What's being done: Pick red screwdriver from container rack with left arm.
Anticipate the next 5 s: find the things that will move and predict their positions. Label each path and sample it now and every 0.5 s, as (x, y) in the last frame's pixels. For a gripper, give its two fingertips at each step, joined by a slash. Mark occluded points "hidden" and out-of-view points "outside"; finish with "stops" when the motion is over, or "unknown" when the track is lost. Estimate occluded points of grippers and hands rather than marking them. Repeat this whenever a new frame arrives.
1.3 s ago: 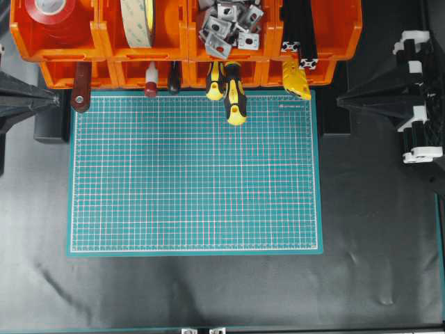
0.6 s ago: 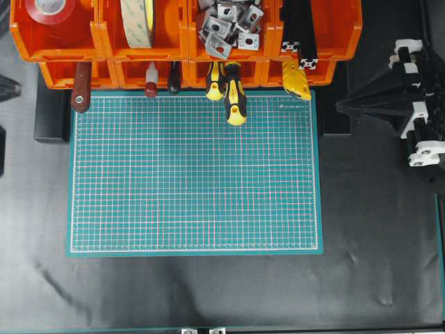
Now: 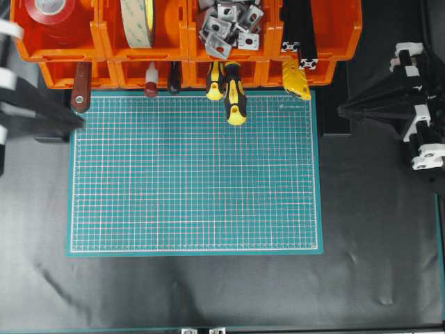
red and white screwdriver: (152, 58) (152, 58) (152, 58) (152, 58) (152, 58) (152, 58) (152, 58) (152, 58) (152, 58) (153, 59) (156, 74)
robot's left gripper: (85, 120)/(84, 126) (113, 137)/(111, 142) (146, 152)/(147, 156) (163, 129)/(163, 133) (164, 125)/(164, 129) (161, 95)/(164, 139) (157, 76)/(161, 119) (152, 67)/(156, 110) (150, 64)/(156, 107) (157, 81)/(159, 98) (154, 92)/(156, 108)
robot's right gripper: (344, 114)/(343, 107) (346, 116)/(345, 108) (346, 119)/(344, 111) (358, 126)/(357, 119) (367, 132)/(366, 124) (372, 146)/(370, 138) (373, 151)/(371, 143) (372, 152)/(370, 145) stops

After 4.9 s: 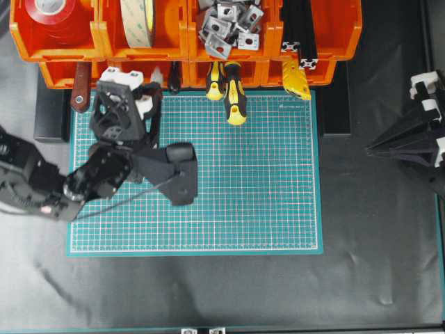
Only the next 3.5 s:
red and white screwdriver: (157, 61) (156, 114) (155, 170) (164, 210) (196, 206) (200, 164) (203, 152) (208, 164)
robot's left gripper: (159, 85)/(161, 102) (150, 130)/(151, 145) (112, 239)/(113, 251) (146, 269)/(143, 278) (178, 237)/(173, 248) (186, 179)/(181, 192) (189, 167)/(183, 181) (194, 178)/(188, 191)
robot's right gripper: (373, 155)/(371, 148) (375, 154)/(372, 147) (379, 153)/(376, 146) (395, 147)/(392, 139) (399, 139)/(396, 131) (401, 128)/(398, 120) stops

